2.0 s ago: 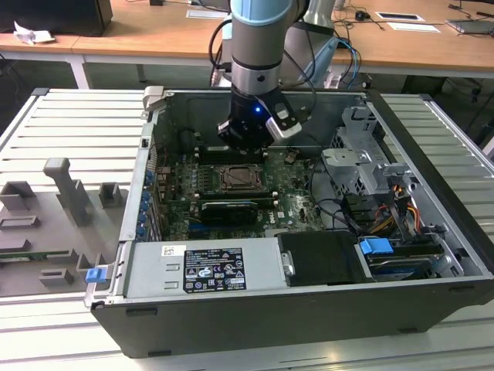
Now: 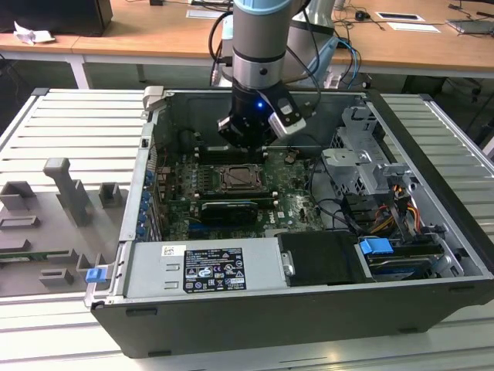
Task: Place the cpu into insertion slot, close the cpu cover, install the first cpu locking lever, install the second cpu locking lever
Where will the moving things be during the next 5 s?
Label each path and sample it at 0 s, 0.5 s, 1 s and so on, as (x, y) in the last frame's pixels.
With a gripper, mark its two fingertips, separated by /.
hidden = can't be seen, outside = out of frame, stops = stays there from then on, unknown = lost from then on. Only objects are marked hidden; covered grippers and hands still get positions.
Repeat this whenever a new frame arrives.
gripper: (251, 163)/(250, 163) (251, 165)/(251, 165) (251, 167)/(251, 167) (252, 167)/(251, 167) (252, 171)/(252, 171) (252, 176)/(252, 176) (252, 178)/(252, 178) (250, 178)/(250, 178) (246, 179)/(246, 179) (244, 182)/(243, 182) (239, 184)/(239, 184)

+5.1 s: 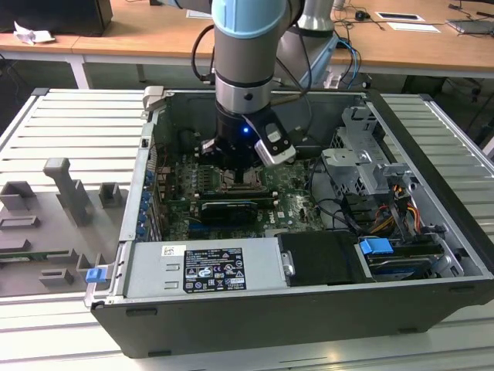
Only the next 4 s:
gripper: (238, 184)/(238, 184) (235, 189)/(234, 189) (227, 189)/(227, 189) (223, 191)/(222, 191) (222, 194)/(222, 194) (221, 193)/(221, 193) (220, 192)/(220, 193) (218, 191)/(218, 191) (218, 187)/(218, 187)

